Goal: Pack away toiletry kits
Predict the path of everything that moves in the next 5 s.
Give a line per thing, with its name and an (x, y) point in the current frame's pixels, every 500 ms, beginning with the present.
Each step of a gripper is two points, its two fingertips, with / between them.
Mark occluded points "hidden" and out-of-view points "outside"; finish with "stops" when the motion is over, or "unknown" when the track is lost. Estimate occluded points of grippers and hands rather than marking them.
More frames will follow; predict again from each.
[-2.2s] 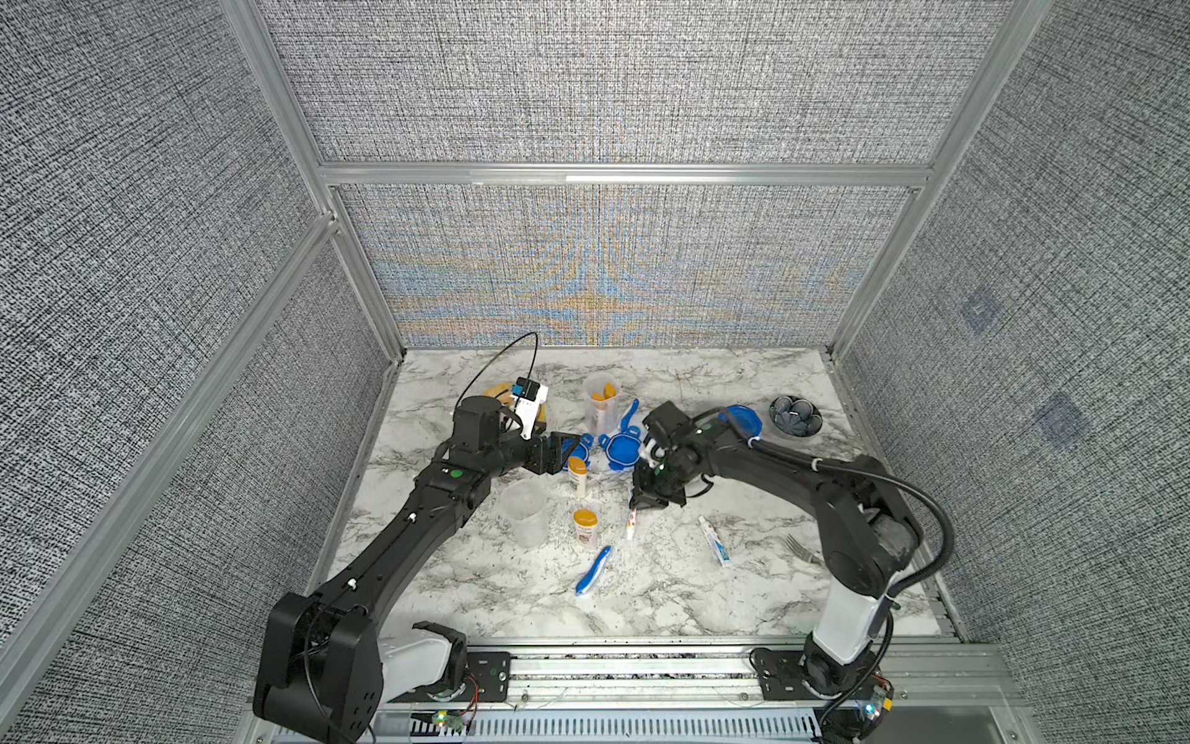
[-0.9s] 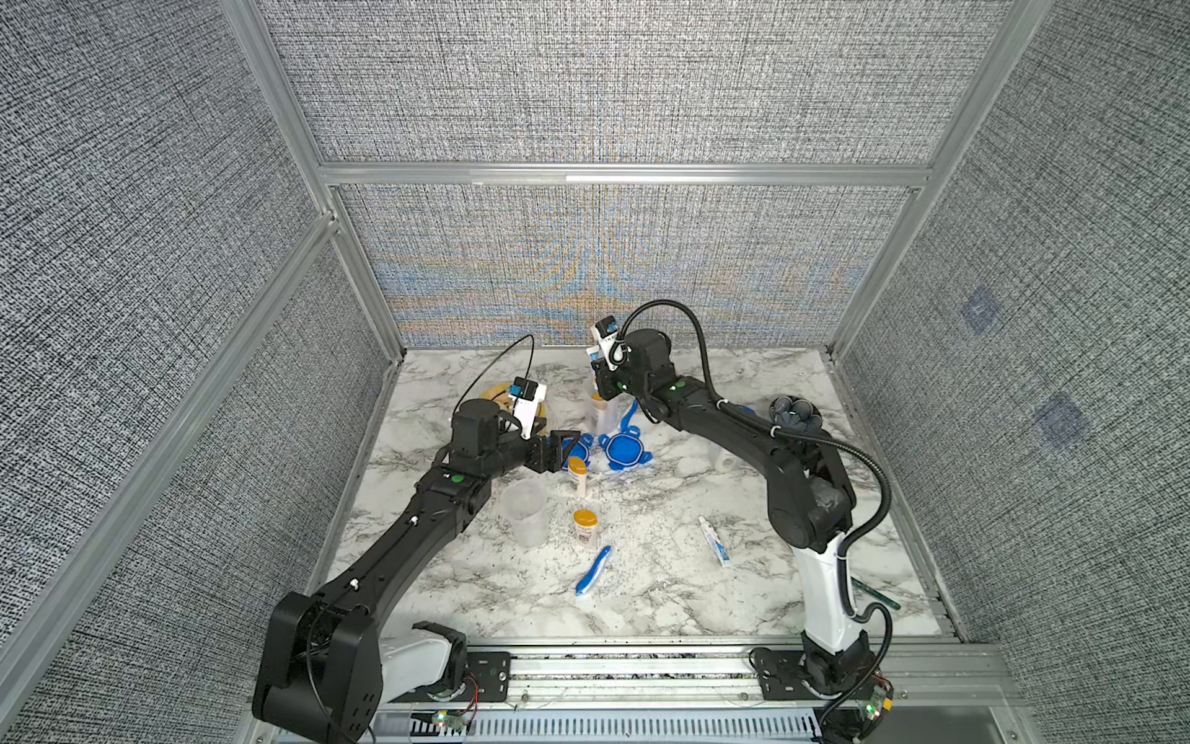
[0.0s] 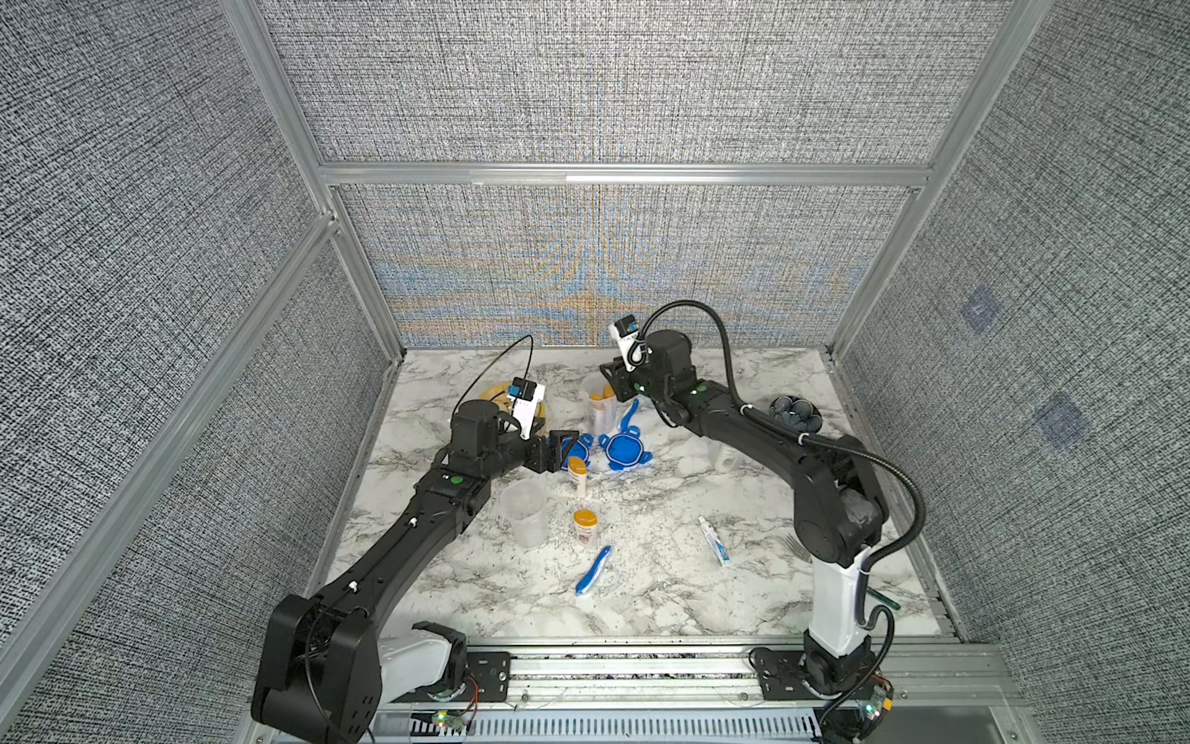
blue travel toothbrush: (628, 415) (628, 415) (628, 415) (628, 415) (628, 415) (628, 415) (639, 421) (644, 420) (628, 389) (612, 358) (605, 355)
robot's left gripper: (545, 421)/(577, 434) (553, 402)/(585, 409) (559, 384)/(587, 388) (563, 380)/(591, 385) (565, 381)/(594, 387) (566, 380)/(594, 386) (566, 380)/(594, 386) (565, 379)/(594, 385) (565, 373)/(594, 380) (561, 368)/(590, 374) (558, 367)/(587, 373)
robot's right gripper: (602, 366)/(616, 360) (644, 357)/(662, 363) (631, 373)/(647, 380) (629, 388)/(646, 395) (626, 399)/(642, 405) (632, 401)/(642, 404) (637, 405)/(649, 408) (646, 402)/(652, 403) (652, 358)/(659, 358) (602, 325)/(609, 324) (601, 347)/(607, 345)

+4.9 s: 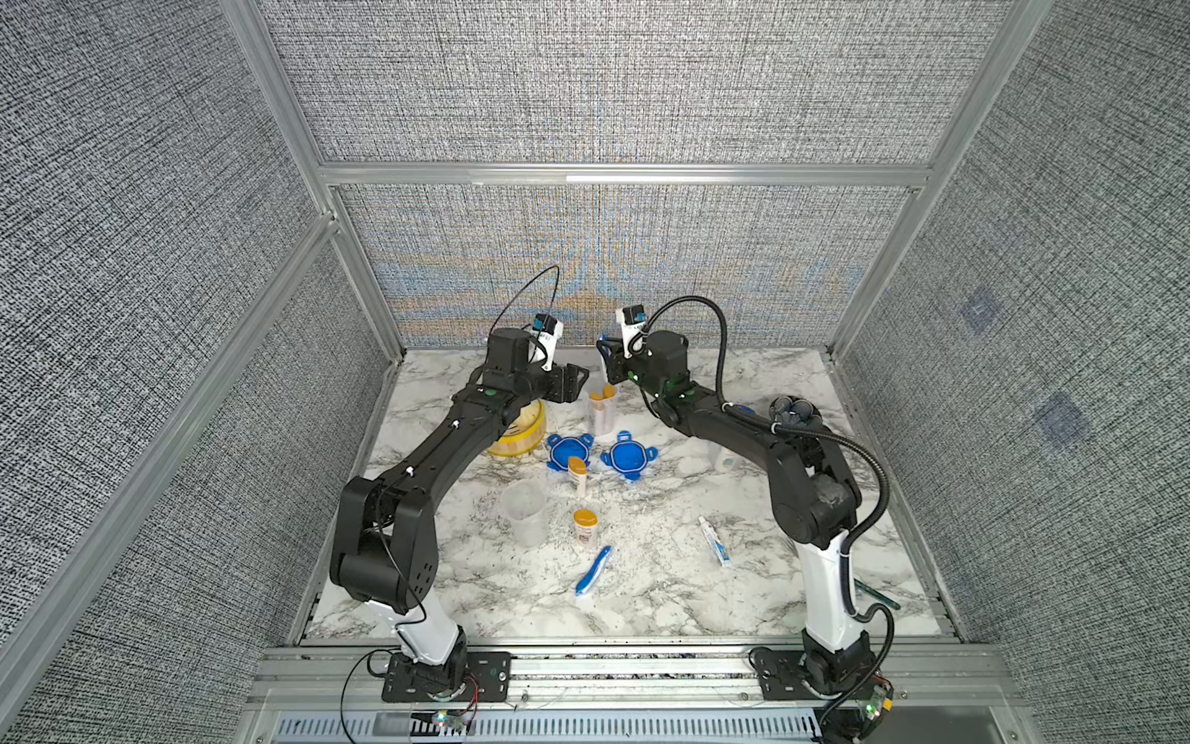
blue travel toothbrush: (604, 352) (605, 364) (600, 376) (599, 383) (601, 385) (601, 385) (601, 384) (601, 380) (602, 387) (604, 394) (604, 397)
robot's left gripper: (558, 367)/(587, 373) (557, 370)/(587, 376) (557, 370)/(586, 376) (560, 366)/(591, 371) (566, 367)/(589, 365) (576, 367)/(593, 364) (584, 363)/(593, 360) (593, 348)/(596, 347) (580, 353)/(598, 350) (584, 363)/(601, 361) (599, 369)/(608, 369)
robot's right gripper: (600, 341)/(606, 339) (600, 358)/(606, 357) (596, 369)/(607, 365) (612, 353)/(629, 350) (642, 365)/(657, 365) (648, 367)/(663, 368) (652, 368)/(667, 369) stops

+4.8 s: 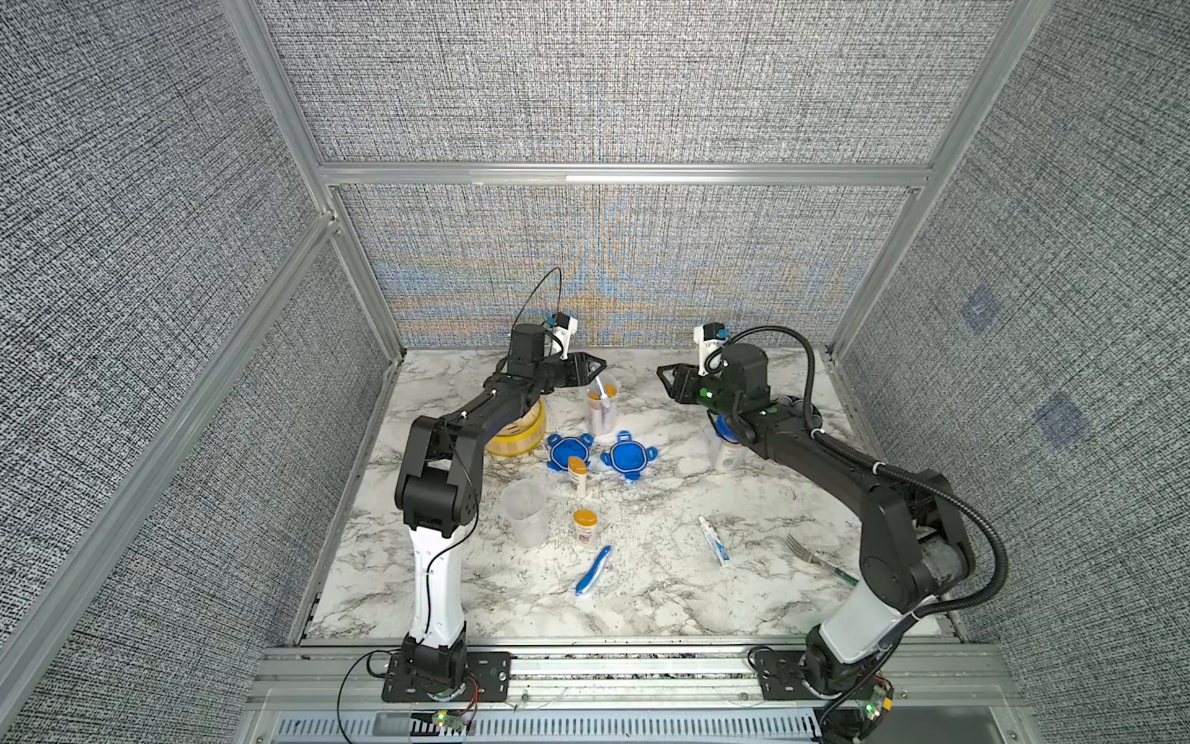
robot's left gripper: (595, 364)/(605, 363) (601, 372)/(610, 372) (601, 367)/(608, 366) (606, 382)/(610, 381) (601, 367)/(612, 368) (594, 372)/(602, 373) (595, 379)/(600, 379) (586, 369)/(606, 373) (578, 412)/(599, 418) stops
robot's right gripper: (659, 369)/(674, 371) (658, 370)/(673, 372) (660, 371)/(675, 372) (661, 373)/(676, 374) (663, 374)/(678, 375) (661, 373)/(677, 374) (662, 375)/(677, 376) (645, 411)/(662, 412) (646, 443)/(661, 445) (651, 453)/(664, 454) (652, 455)/(660, 456)

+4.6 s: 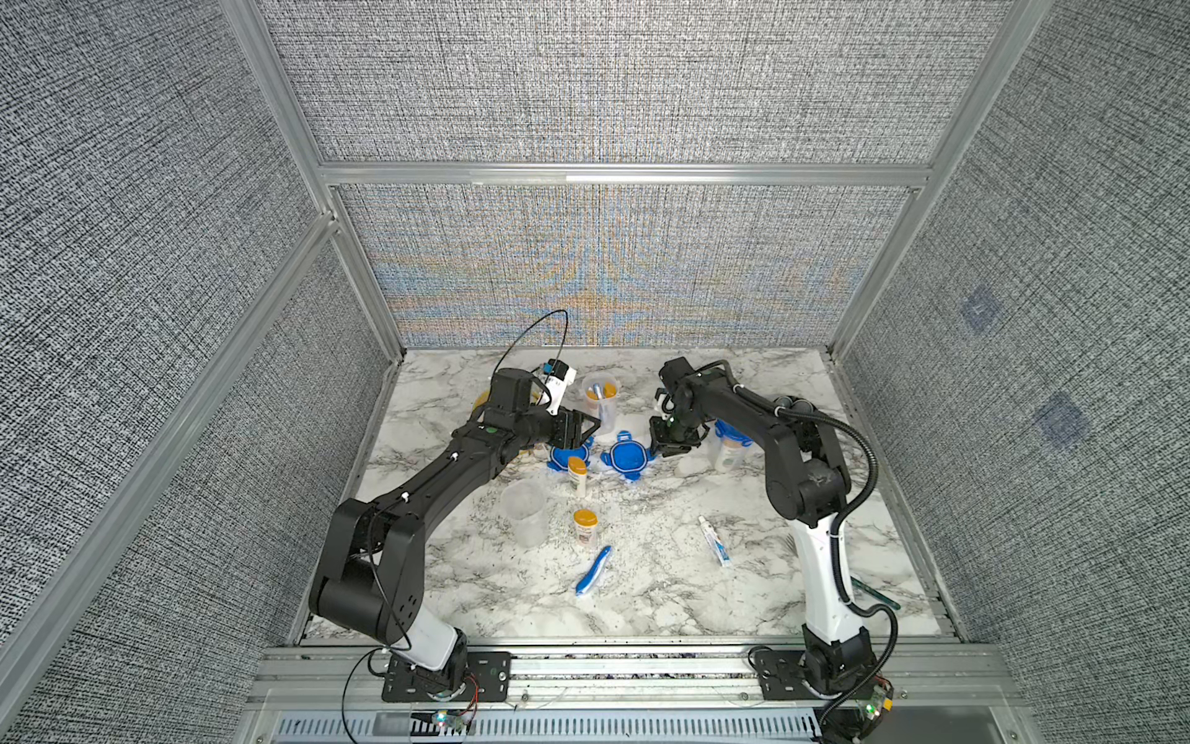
blue snap lid with tabs: (628, 456) (631, 454) (633, 453) (635, 429) (637, 391) (634, 366) (625, 355) (628, 346) (632, 337) (626, 339) (615, 356)
robot's left gripper: (577, 417)/(599, 424) (577, 418)/(598, 425) (577, 418)/(598, 425) (577, 395)/(600, 405) (599, 353)/(620, 383) (615, 359)/(624, 378) (613, 358)/(615, 362) (614, 341)/(616, 346) (621, 336)/(623, 343) (563, 339)/(588, 370) (534, 349)/(577, 366)
robot's right gripper: (652, 454)/(663, 455) (651, 454)/(659, 455) (650, 453)/(654, 453) (670, 427)/(671, 427) (669, 380)/(670, 379) (660, 358)/(660, 357) (667, 347)/(686, 332) (653, 329)/(655, 343) (645, 336)/(645, 337) (646, 335)/(646, 337) (622, 364)/(623, 366)

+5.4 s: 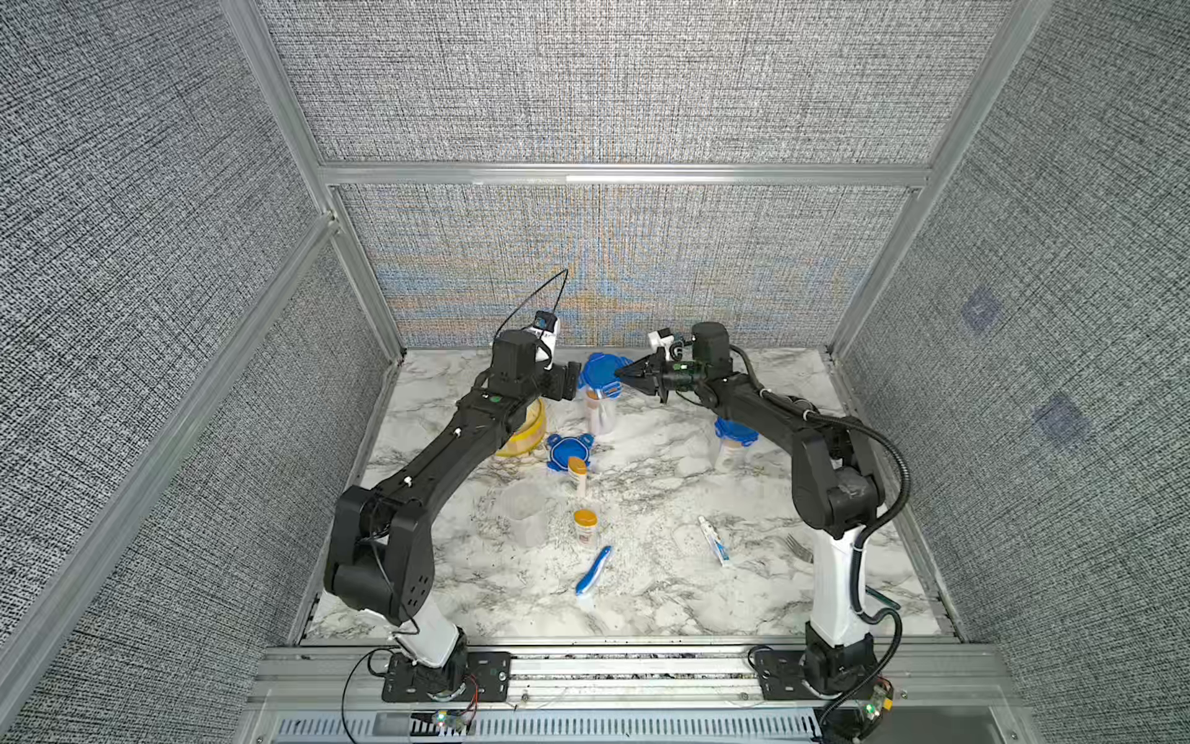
robot's left gripper: (539, 355)/(579, 366) (553, 362)/(585, 370) (557, 370)/(587, 377) (558, 377)/(586, 384) (558, 378)/(585, 385) (563, 375)/(588, 383) (563, 373)/(588, 382) (572, 369)/(598, 379) (581, 358)/(616, 365) stops
robot's right gripper: (616, 373)/(616, 375) (613, 378)/(614, 380) (613, 380)/(613, 382) (612, 383)/(612, 385) (613, 385)/(613, 387) (615, 380)/(620, 391) (637, 363)/(661, 366) (639, 387)/(644, 352) (664, 369)/(692, 356) (682, 377)/(718, 374) (690, 377)/(725, 378)

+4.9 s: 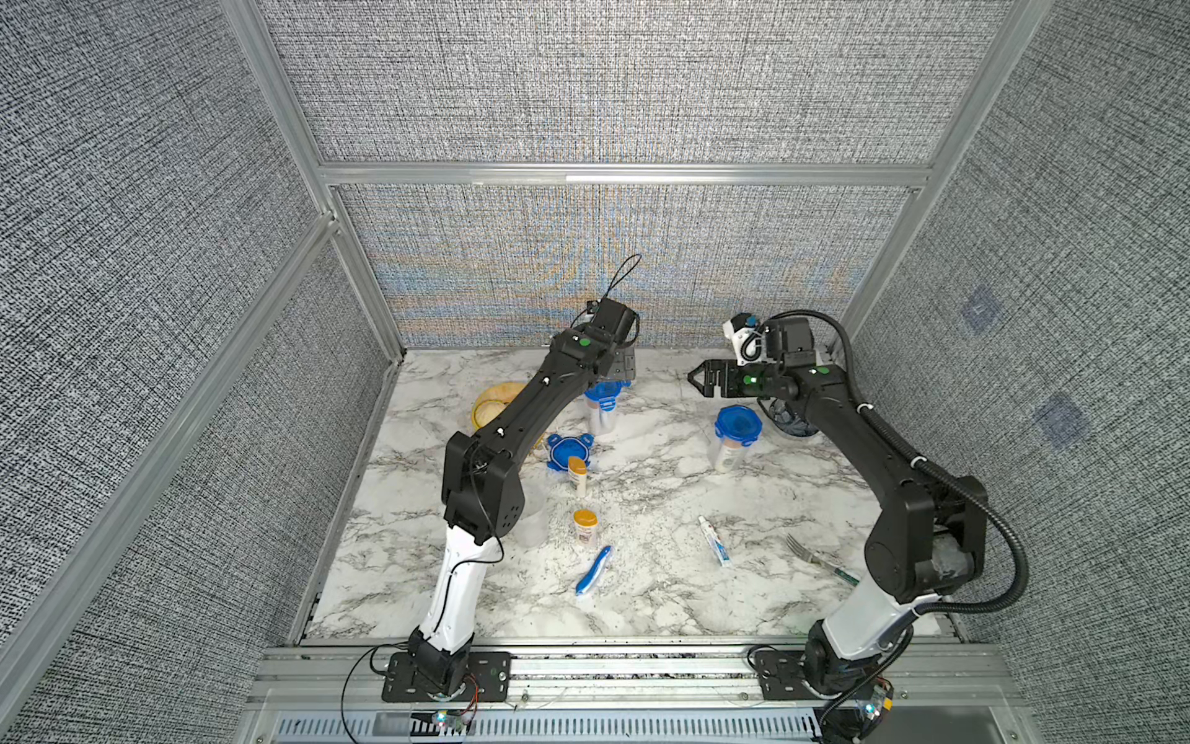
blue snap lid with tabs: (602, 385) (602, 385) (602, 385) (602, 387) (601, 389) (601, 390) (601, 409) (601, 441) (609, 471) (625, 493) (625, 493)
robot's left gripper: (575, 365)/(621, 363) (581, 373)/(625, 369) (581, 378)/(625, 374) (580, 385)/(623, 381) (580, 389)/(621, 386) (580, 389)/(621, 386) (582, 390)/(618, 388) (578, 391)/(622, 390) (576, 382)/(621, 383) (545, 398)/(590, 404) (549, 420)/(591, 433)
robot's right gripper: (689, 377)/(725, 377) (688, 377)/(722, 377) (688, 377)/(722, 378) (689, 378)/(723, 379) (690, 377)/(724, 379) (691, 377)/(725, 379) (693, 378)/(727, 380) (693, 378)/(726, 381) (692, 379)/(726, 381) (657, 418)/(672, 415) (643, 458)/(653, 453)

